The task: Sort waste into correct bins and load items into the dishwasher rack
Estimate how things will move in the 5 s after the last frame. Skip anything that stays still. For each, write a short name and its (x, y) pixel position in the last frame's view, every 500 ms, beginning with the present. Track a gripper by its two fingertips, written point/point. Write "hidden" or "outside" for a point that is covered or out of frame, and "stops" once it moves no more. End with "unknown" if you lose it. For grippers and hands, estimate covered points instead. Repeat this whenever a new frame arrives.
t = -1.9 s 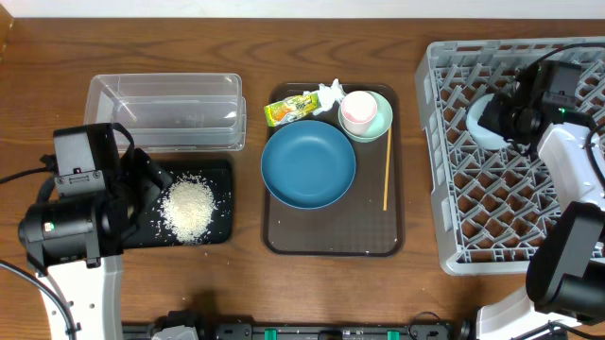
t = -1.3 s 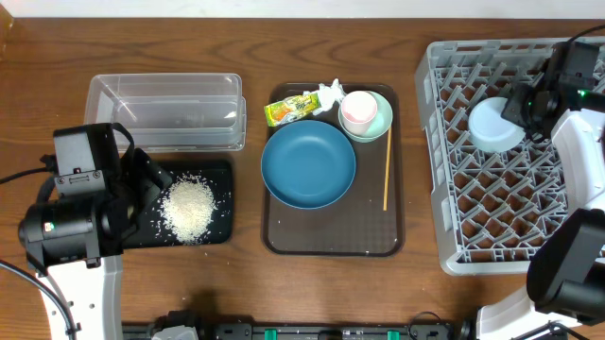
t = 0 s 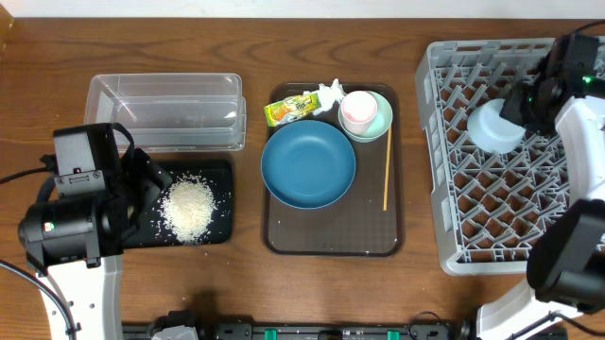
dark blue plate: (308, 164) (308, 164) (308, 164) (308, 164) (308, 164) (307, 167) (326, 136) (402, 103) (491, 71) (563, 48) (573, 64)
robot's right gripper: (517, 112)/(517, 112) (378, 102)/(417, 97) (269, 180)/(294, 158) (272, 201)/(288, 188) (279, 201)/(288, 193) (278, 194)/(278, 194) (275, 164)/(275, 164) (465, 51)/(465, 51) (572, 32)/(572, 32) (566, 43)/(566, 43) (592, 54)/(592, 54)

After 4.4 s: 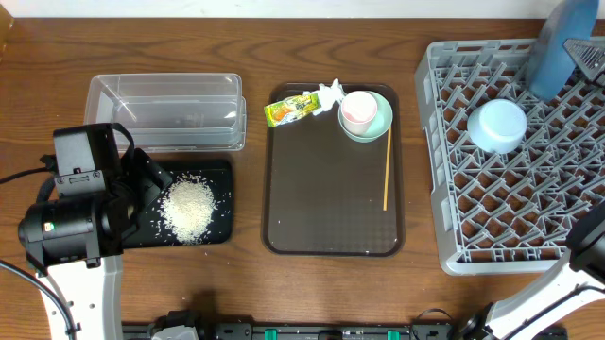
dark blue plate: (562, 45) (571, 61) (580, 77) (577, 92) (574, 103) (574, 103) (575, 104) (576, 105) (575, 104) (574, 104) (581, 109)
robot's right gripper: (567, 40)/(567, 40) (591, 52)/(591, 52) outside outside outside (603, 61)/outside outside outside outside (598, 93)/(601, 96) (601, 118)/(603, 120)

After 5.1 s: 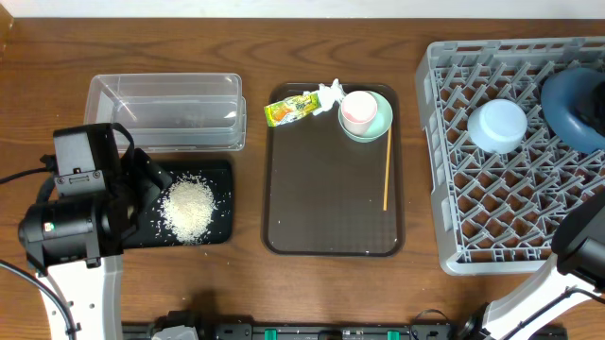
pink cup: (358, 111) (358, 111) (358, 111) (358, 111) hidden hidden hidden hidden hidden hidden (532, 108)
robot's right gripper: (603, 122)/outside (589, 45)/outside (409, 74)/(452, 75) (332, 102)/(357, 93) (338, 110)/(352, 105) (339, 110)/(352, 106) (340, 112)/(352, 108) (341, 115)/(352, 112) (347, 113)/(347, 113) (357, 95)/(357, 95) (506, 87)/(506, 87)

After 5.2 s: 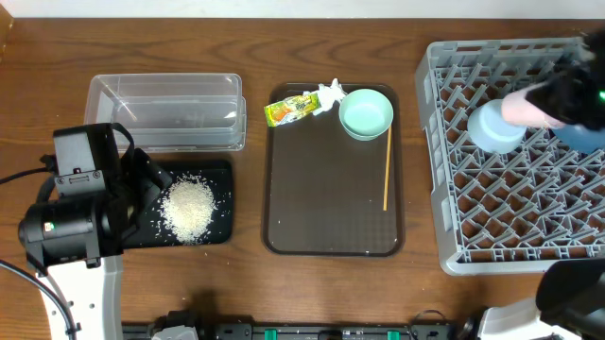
pink cup: (532, 108) (519, 132) (506, 150) (508, 150) (519, 150) (521, 150) (516, 148) (512, 145) (515, 149) (520, 162) (525, 176)
robot's right gripper: (530, 100)/(530, 100) (523, 128)/(523, 128) (511, 144)/(511, 144) (513, 148)/(513, 148) (524, 151)/(524, 151) (519, 149)/(519, 149) (510, 148)/(510, 148) (509, 149)/(509, 149) (506, 158)/(507, 160) (514, 168)/(515, 172) (531, 161)/(544, 183)

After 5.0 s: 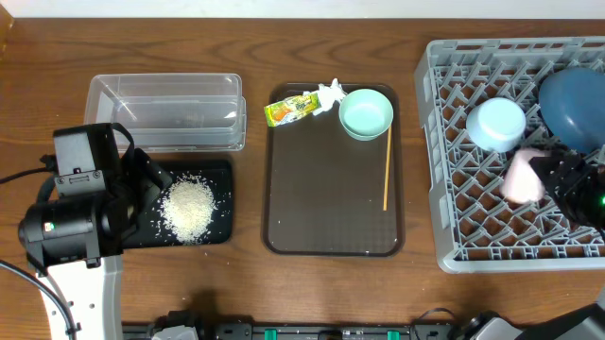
wooden chopstick: (387, 165) (387, 165) (387, 165) (387, 165) (387, 165) (387, 165) (387, 165) (387, 166) (386, 168) (416, 142) (465, 95)
robot's right gripper: (531, 161)/(544, 183) (532, 147)/(539, 156) (529, 182)/(530, 182) (541, 182)/(541, 182) (536, 165)/(536, 165) (449, 126)/(468, 134) (377, 141)/(399, 141) (377, 162)/(395, 163) (387, 165)/(389, 165) (407, 151)/(407, 151) (485, 101)/(485, 101)

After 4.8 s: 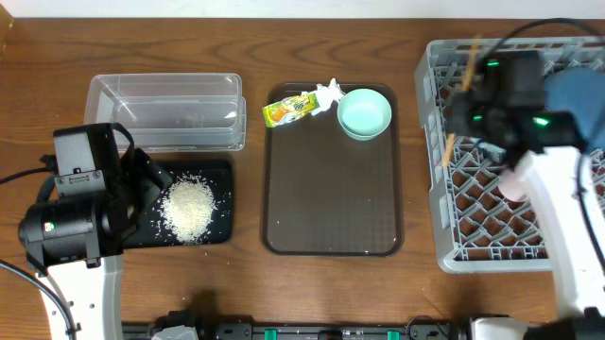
wooden chopstick: (461, 101) (471, 87) (452, 104) (445, 111) stops
mint green bowl: (364, 114) (364, 114) (364, 114) (364, 114) (364, 114) (364, 117) (363, 122) (369, 110) (512, 110) (567, 139) (577, 145)
robot's right gripper: (465, 110)/(465, 110) (467, 100)/(469, 100) (441, 107)/(464, 110) (381, 90)/(407, 88) (333, 136)/(358, 123) (346, 137)/(359, 130) (348, 140)/(351, 138) (350, 124)/(350, 124) (500, 92)/(500, 92) (572, 124)/(572, 124) (586, 137)/(586, 137)

